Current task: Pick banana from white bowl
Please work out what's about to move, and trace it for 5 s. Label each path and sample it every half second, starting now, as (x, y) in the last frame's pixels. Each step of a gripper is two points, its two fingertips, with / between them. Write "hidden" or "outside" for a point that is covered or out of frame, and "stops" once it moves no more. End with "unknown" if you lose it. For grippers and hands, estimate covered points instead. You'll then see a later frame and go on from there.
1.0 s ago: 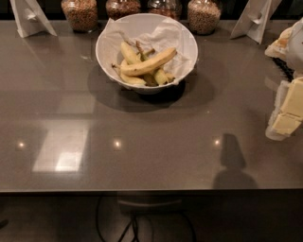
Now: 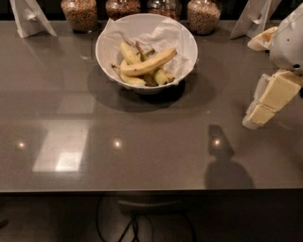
robot gripper: (247, 125)/(249, 45) (215, 108)/(216, 37) (184, 92)/(183, 28) (157, 73)/(153, 13) (155, 69)/(152, 9) (151, 65)/(151, 14) (148, 61)/(151, 19) (146, 64)/(148, 30) (143, 67)/(145, 40) (146, 71)/(148, 47) (148, 72)/(150, 51)

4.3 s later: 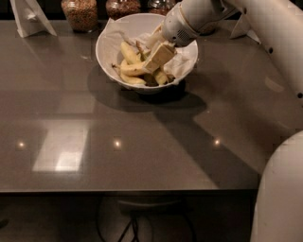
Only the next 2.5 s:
yellow banana: (148, 64) (148, 63) (147, 63) (148, 62) (150, 60) (153, 57)
robot gripper: (146, 70)/(147, 46) (148, 71)/(149, 50) (150, 72)/(151, 54) (151, 73)/(151, 57) (150, 71)/(149, 56) (152, 67)/(152, 53)

